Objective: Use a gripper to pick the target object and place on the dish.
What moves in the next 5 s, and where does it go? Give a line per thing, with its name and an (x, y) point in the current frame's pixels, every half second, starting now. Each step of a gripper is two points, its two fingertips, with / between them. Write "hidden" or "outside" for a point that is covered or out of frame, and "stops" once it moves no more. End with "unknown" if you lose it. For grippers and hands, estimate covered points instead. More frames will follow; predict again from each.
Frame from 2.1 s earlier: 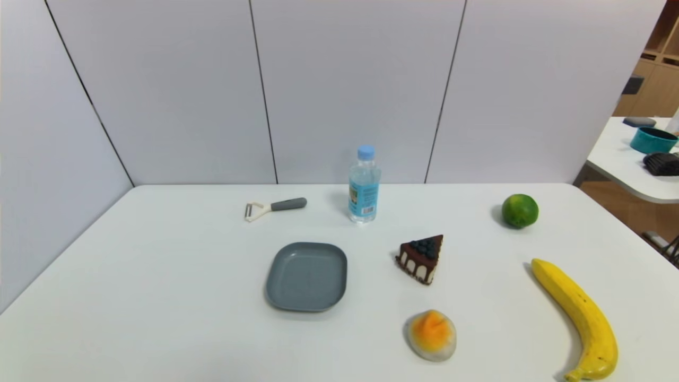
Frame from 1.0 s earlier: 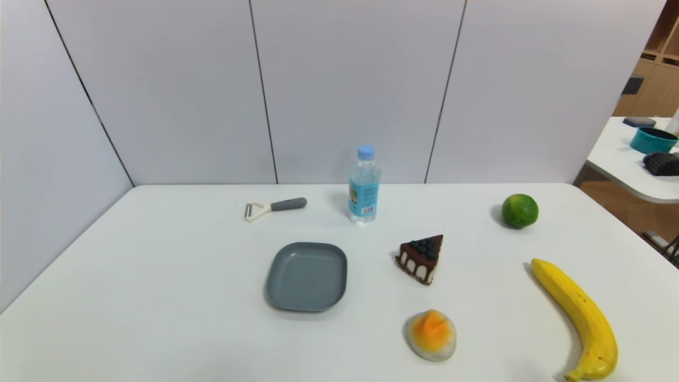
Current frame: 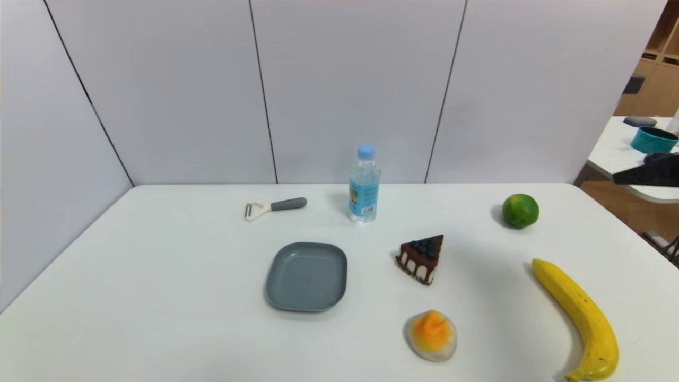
robot's right gripper: (609, 180)/outside (593, 267)/(660, 265) (569, 289)/(636, 299) (552, 295)/(616, 305) (547, 307)/(609, 317) (542, 307)/(602, 316) (548, 316)/(606, 318) (544, 319)/(602, 318) (537, 319)/(594, 317) (545, 313)/(573, 313) (552, 314)/(565, 314)

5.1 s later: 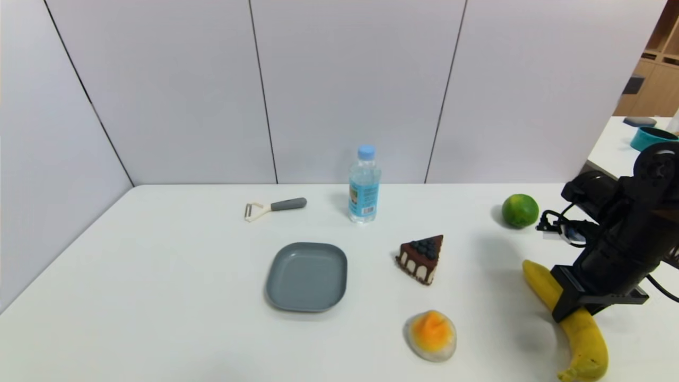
yellow banana: (574, 320) (566, 269) (500, 230) (429, 193) (359, 155) (333, 200) (307, 244) (304, 254) stops
robot's right gripper: (552, 312)/(565, 312) (545, 258)/(558, 256) (511, 160)/(524, 156) (420, 106)/(433, 102) (342, 149)/(353, 143) (298, 203)/(309, 195) (290, 237)/(300, 228) (293, 240)/(302, 232) (295, 241)/(308, 230) (289, 248)/(318, 224) (299, 214)/(337, 187)

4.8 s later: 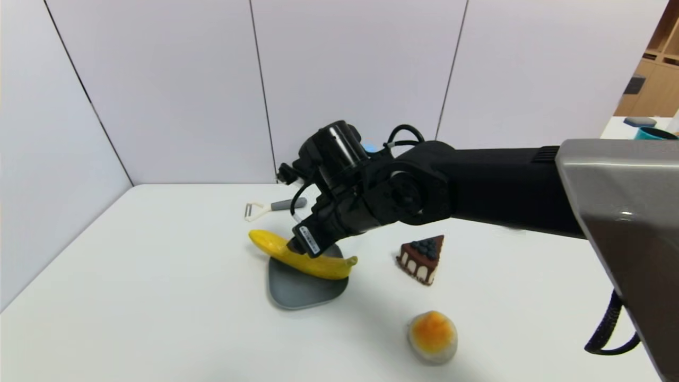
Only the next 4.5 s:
robot's right gripper: (286, 241)/(320, 213) (366, 152)/(410, 131) (534, 96)/(598, 76) outside outside outside outside outside stops

